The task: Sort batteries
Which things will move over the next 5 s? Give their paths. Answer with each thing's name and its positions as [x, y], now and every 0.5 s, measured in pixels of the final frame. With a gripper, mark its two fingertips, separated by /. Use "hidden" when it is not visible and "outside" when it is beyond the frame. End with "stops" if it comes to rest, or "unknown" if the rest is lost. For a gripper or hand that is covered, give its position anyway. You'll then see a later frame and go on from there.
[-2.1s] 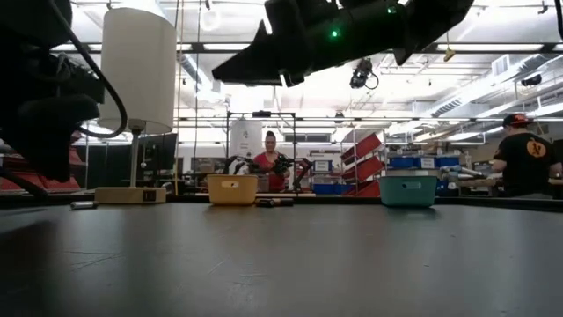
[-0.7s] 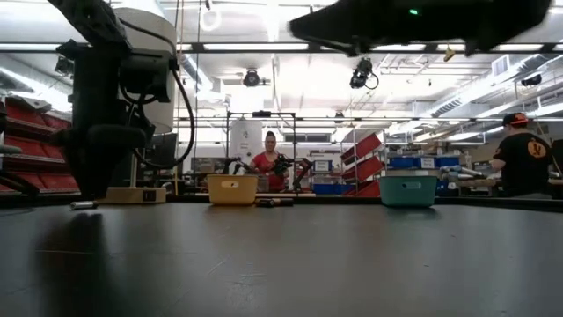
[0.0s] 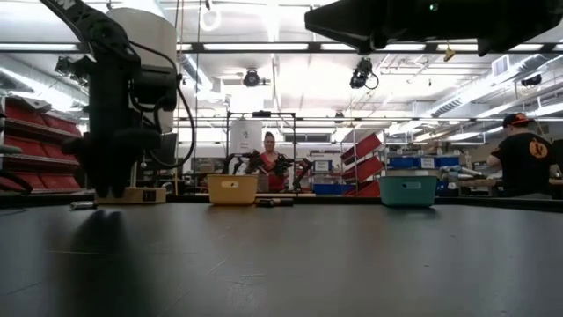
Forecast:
silver battery: [84, 205] [84, 205] [84, 205] [85, 205] [90, 206] [101, 201] [141, 182] [176, 176] [210, 169] [223, 172] hidden
left gripper: [101, 197]/[118, 197] [91, 204]/[111, 205] [81, 189]/[96, 190] [75, 201]/[90, 202] [76, 209]/[88, 211] [90, 205]/[95, 206] [140, 184]/[145, 184] [174, 177]/[179, 177] [208, 170]/[213, 169] [223, 167]/[233, 169] [243, 149]/[255, 150]
right gripper: [306, 27]/[305, 14] [305, 40]/[303, 30] [305, 48]/[303, 38] [305, 48]/[304, 38] [305, 45]/[304, 34] [305, 50]/[303, 39] [304, 70]/[301, 59] [300, 75]/[297, 63] [295, 80]/[293, 68] [293, 86]/[291, 74] [294, 92]/[293, 82]

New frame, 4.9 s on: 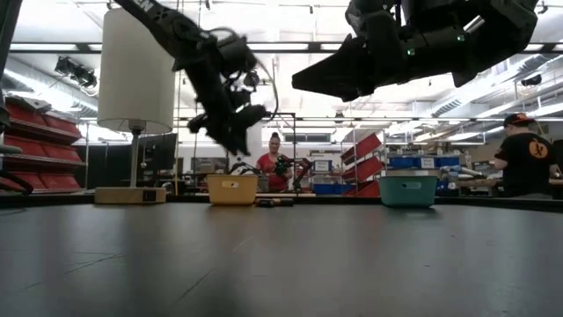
black and copper battery: [265, 203] [265, 203] [265, 203] [265, 203] [265, 203] [265, 203] [265, 203] [265, 203] hidden hidden [283, 172]
left gripper: [235, 155]/[248, 156] [274, 126]/[284, 124] [266, 125]/[271, 123] [236, 111]/[240, 108] [238, 79]/[243, 73] [251, 60]/[254, 54] [265, 88]/[268, 83] [267, 81]/[270, 76] [267, 81]/[270, 76] [267, 84]/[269, 79] [263, 94]/[265, 89]
right gripper: [293, 87]/[292, 77] [300, 110]/[297, 104] [309, 131]/[306, 126] [265, 171]/[264, 166] [263, 181]/[266, 179] [263, 188]/[268, 187] [265, 190]/[271, 188] [262, 200]/[271, 198] [259, 205]/[269, 203] [258, 206]/[267, 204] [272, 187]/[278, 185]

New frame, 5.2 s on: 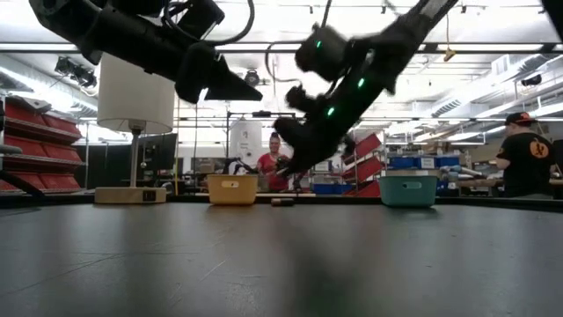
black and copper battery: [283, 172] [395, 144] [416, 161] [417, 163] [412, 153] [410, 146] [410, 142] [409, 137] hidden hidden hidden
left gripper: [260, 100]/[262, 95] [260, 101]/[263, 96] [263, 93]/[268, 84] [247, 18]/[253, 14] outside outside outside [265, 25]/[262, 11] [265, 27]/[263, 13] stops
right gripper: [281, 175]/[286, 173] [392, 147]/[397, 144] [415, 164]/[419, 161] [415, 167]/[419, 166] [410, 156]/[414, 154] [407, 149]/[412, 148] [407, 145]/[410, 145] [406, 140]/[409, 141] [407, 159]/[411, 159] [397, 162]/[403, 162] [370, 132]/[381, 137]

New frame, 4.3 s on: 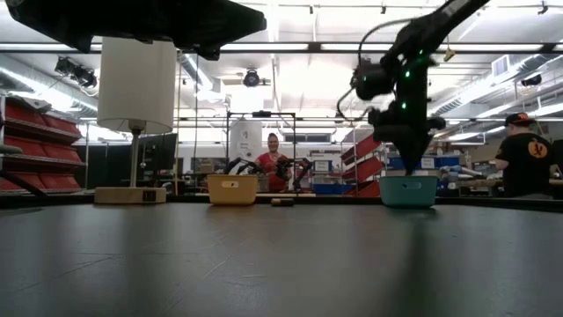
left gripper: [266, 28]/[263, 14] [266, 30]/[263, 15] [266, 32]/[264, 16] [231, 42]/[230, 29] [197, 53]/[195, 42] [204, 78]/[206, 71] [209, 81]/[210, 73] [216, 79]/[217, 70] [218, 72]/[219, 63] [218, 67]/[220, 58] [218, 67]/[220, 58]
right gripper: [407, 174]/[412, 173] [380, 144]/[390, 147] [354, 114]/[368, 122] [315, 130]/[332, 135] [277, 146]/[296, 149] [277, 169]/[291, 168] [289, 175]/[298, 174] [281, 176]/[288, 176] [281, 185]/[287, 185] [285, 194]/[290, 193] [280, 193]/[285, 192]

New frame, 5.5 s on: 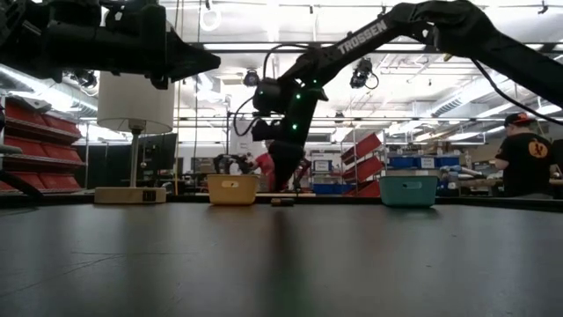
black and copper battery: [282, 203] [282, 203] [284, 203] [292, 201] [310, 189] hidden hidden hidden hidden hidden hidden
left gripper: [218, 67]/[220, 58] [218, 67]/[220, 58] [218, 69]/[220, 60] [218, 68]/[220, 59] [218, 72]/[220, 63] [219, 69]/[220, 58] [219, 65]/[221, 53] [212, 62]/[214, 49] [180, 52]/[179, 40] [169, 44]/[167, 32] [169, 44]/[167, 32]
right gripper: [275, 192]/[281, 190] [286, 204]/[290, 202] [291, 208]/[294, 205] [297, 203]/[300, 201] [316, 191]/[318, 189] [349, 184]/[352, 183] [381, 177]/[386, 176] [388, 153]/[396, 154] [363, 97]/[371, 103] [384, 76]/[384, 64] [384, 76]/[384, 64]

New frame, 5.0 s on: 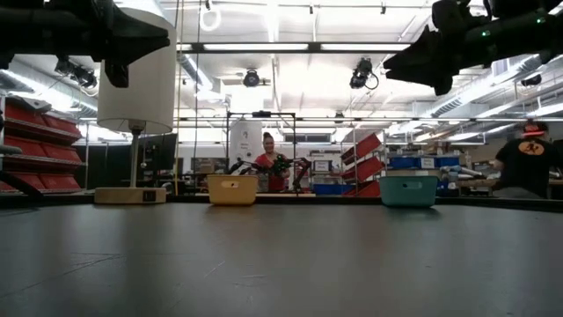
left gripper: [169, 44]/[167, 32] [169, 44]/[167, 32] [169, 44]/[167, 32] [169, 44]/[167, 32] [169, 44]/[167, 32] [169, 44]/[167, 32] [163, 57]/[161, 45] [158, 94]/[154, 84] [154, 93]/[152, 86] [150, 69]/[146, 61] [150, 67]/[145, 59]
right gripper: [384, 76]/[384, 64] [404, 60]/[406, 43] [427, 66]/[428, 54] [450, 72]/[449, 65] [450, 75]/[449, 69] stops

